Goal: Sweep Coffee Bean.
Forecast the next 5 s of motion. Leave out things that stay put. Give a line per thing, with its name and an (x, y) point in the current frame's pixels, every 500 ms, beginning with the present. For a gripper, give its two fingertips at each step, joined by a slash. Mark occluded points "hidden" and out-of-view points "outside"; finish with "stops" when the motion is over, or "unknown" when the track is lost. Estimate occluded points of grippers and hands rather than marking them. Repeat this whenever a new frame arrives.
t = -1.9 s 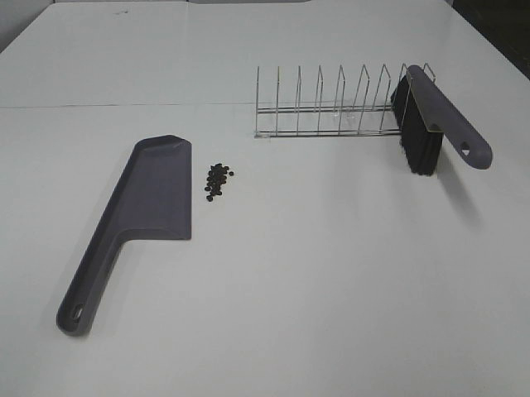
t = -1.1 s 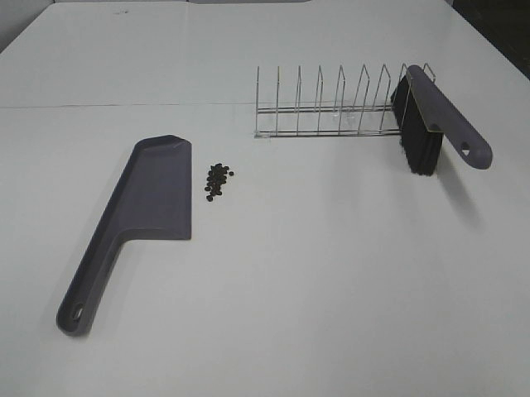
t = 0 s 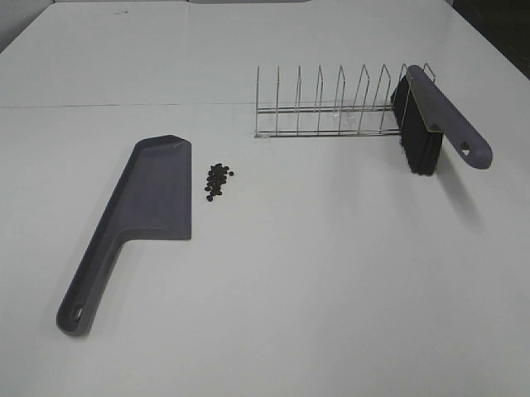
left gripper: outside outside outside outside outside outside outside (4, 107)/(43, 104) (25, 154)/(72, 155) (46, 202)/(100, 205) (62, 236)/(121, 242)

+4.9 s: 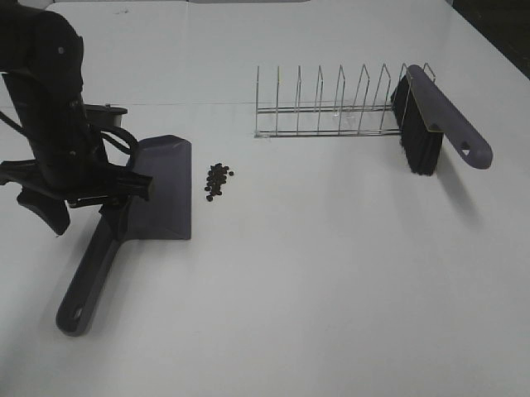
gray dustpan: (132, 220) (132, 220) (131, 223) (125, 223) (115, 197) stops
gray brush with black bristles: (436, 122) (436, 122) (436, 122) (436, 122) (436, 122) (436, 122) (436, 122) (436, 122) (436, 122) (444, 121) (475, 44)
left gripper: (60, 234)/(119, 240) (75, 251)/(132, 256) (84, 264)/(129, 269) (79, 264)/(106, 268) (66, 238)/(94, 242) stops
right gripper: outside outside outside outside outside (484, 61)/(528, 60) (442, 54)/(495, 52) (411, 74)/(464, 70) (405, 108)/(452, 104) (416, 111)/(445, 107) (446, 38)/(475, 34)

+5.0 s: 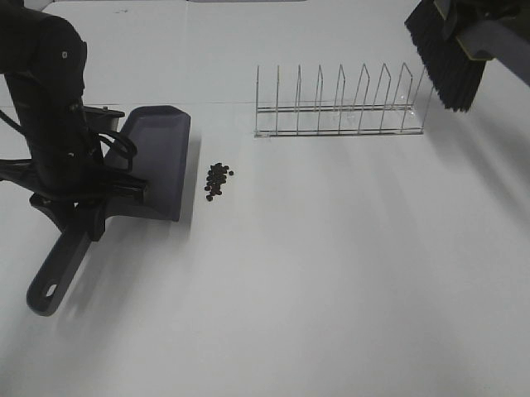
gray dustpan: (117, 194) (121, 196) (125, 215) (132, 218) (136, 218) (134, 222) (126, 246) (118, 269) (119, 276) stops
gray brush with black bristles: (475, 44) (471, 49) (412, 126) (329, 175) (266, 172) (242, 145) (277, 168) (312, 191) (251, 226) (227, 206) (260, 122)
dark coffee beans: (218, 180) (218, 180) (218, 180) (218, 180) (189, 186) (144, 199) (137, 221) (131, 243) (131, 250) stops
left gripper: (68, 235)/(96, 241) (72, 237)/(100, 242) (78, 255)/(105, 260) (86, 258)/(112, 263) (89, 257)/(115, 262) (87, 262)/(113, 267) (72, 287)/(100, 293) (58, 311)/(87, 318) (57, 319)/(87, 327) stops
right gripper: (446, 38)/(475, 34) (442, 46)/(474, 41) (380, 122)/(408, 117) (294, 171)/(320, 164) (231, 167)/(257, 160) (208, 140)/(236, 133) (242, 158)/(272, 151) (276, 176)/(307, 169) (218, 205)/(247, 200) (191, 188)/(221, 180) (227, 101)/(261, 93)

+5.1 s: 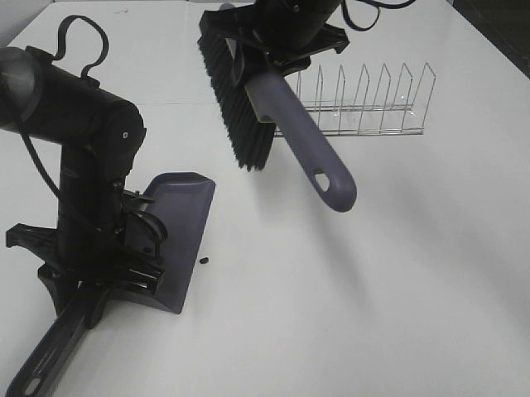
gray dustpan: (122, 275) (128, 269) (128, 267) stops
gray brush with black bristles: (267, 108) (372, 102) (355, 128) (304, 187) (253, 220) (207, 206) (234, 189) (225, 203) (217, 217) (220, 203) (297, 150)
left gripper: (60, 320)/(89, 328) (69, 315)/(99, 323) (69, 309)/(98, 318) stops
right gripper: (235, 86)/(269, 79) (337, 88)/(369, 82) (319, 113)/(351, 107) (275, 165)/(303, 161) (234, 195)/(260, 194) (188, 175)/(217, 179) (206, 162)/(236, 160) (200, 174)/(229, 173) (194, 185)/(222, 186) (196, 171)/(226, 172) (265, 125)/(296, 121)

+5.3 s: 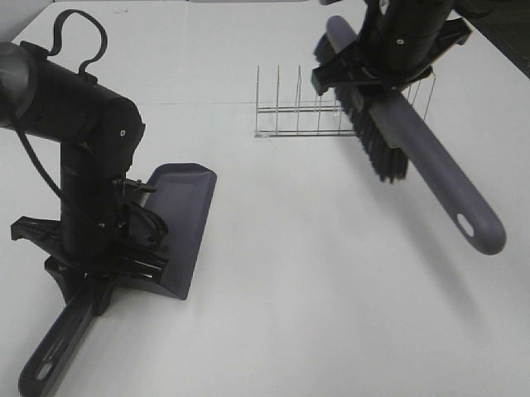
gray dustpan: (128, 265) (128, 265) (128, 265) (128, 265) (128, 265) (128, 265) (128, 265) (128, 265) (128, 265) (130, 264) (158, 226)
gray brush with black bristles: (399, 133) (421, 140) (443, 147) (458, 146) (471, 146) (474, 144) (463, 134) (452, 124) (448, 123) (445, 126) (443, 127)
dark coffee beans: (141, 246) (141, 246) (142, 246) (142, 246) (142, 246) (143, 246) (143, 246) (143, 246) (143, 246) (144, 245) (166, 214)
left gripper: (69, 308)/(98, 316) (69, 307)/(98, 316) (69, 307)/(98, 315) (70, 307)/(99, 315) (70, 307)/(99, 315) (70, 307)/(99, 315) (70, 306)/(99, 315) (70, 306)/(99, 314) (70, 306)/(99, 314) (72, 305)/(101, 313) (106, 272)/(134, 278)
right gripper: (358, 112)/(389, 103) (385, 121)/(414, 114) (411, 131)/(439, 125) (429, 134)/(455, 128) (440, 136)/(466, 129) (444, 135)/(470, 128) (435, 124)/(461, 118) (426, 112)/(451, 108) (423, 111)/(448, 107) (418, 103)/(456, 99) (409, 69)/(461, 68)

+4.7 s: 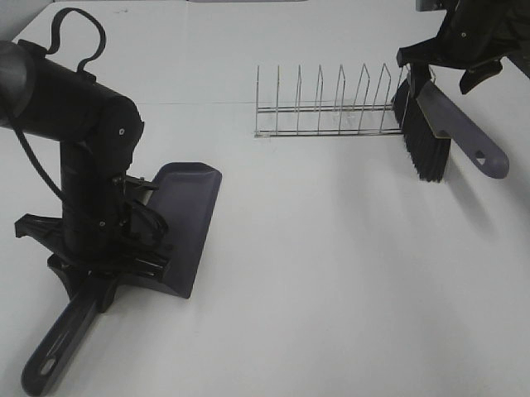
gray dustpan: (131, 263) (171, 218) (180, 224) (176, 230) stops
dark coffee beans: (145, 245) (175, 211) (181, 220) (179, 228) stops
left gripper: (73, 304)/(102, 313) (122, 264)/(150, 268) (134, 259)/(167, 264) (128, 247)/(178, 255) (113, 130)/(169, 136) (10, 88)/(73, 105) outside outside outside outside outside
right gripper: (413, 98)/(463, 93) (406, 64)/(458, 65) (402, 68)/(454, 72) (402, 70)/(455, 74) (418, 31)/(475, 35) (475, 67)/(527, 72) outside outside outside outside outside

